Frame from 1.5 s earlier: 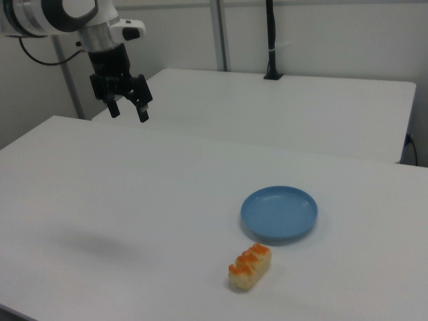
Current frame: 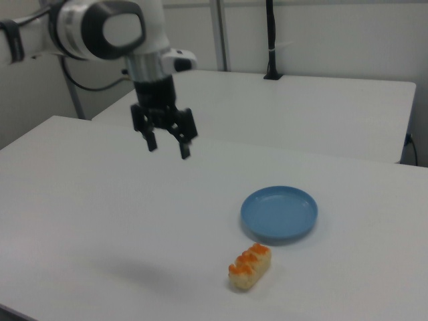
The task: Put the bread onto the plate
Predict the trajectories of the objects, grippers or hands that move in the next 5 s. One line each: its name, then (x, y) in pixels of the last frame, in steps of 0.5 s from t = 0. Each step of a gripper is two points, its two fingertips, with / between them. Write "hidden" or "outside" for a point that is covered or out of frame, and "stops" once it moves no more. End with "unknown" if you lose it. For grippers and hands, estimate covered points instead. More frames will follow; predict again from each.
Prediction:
bread roll: (250, 266) (250, 266) (250, 266) (252, 251) (254, 236) (256, 220) (268, 202) (273, 201) (275, 203) stops
gripper: (184, 155)/(154, 149) (221, 228)/(191, 215) (248, 264)/(219, 248) (261, 271)/(233, 256) (254, 269)/(244, 263) (262, 226)/(250, 222) (275, 203)/(261, 201) (288, 201)/(269, 199) (289, 208)/(263, 205) (262, 168)/(234, 164) (186, 134)/(161, 129)

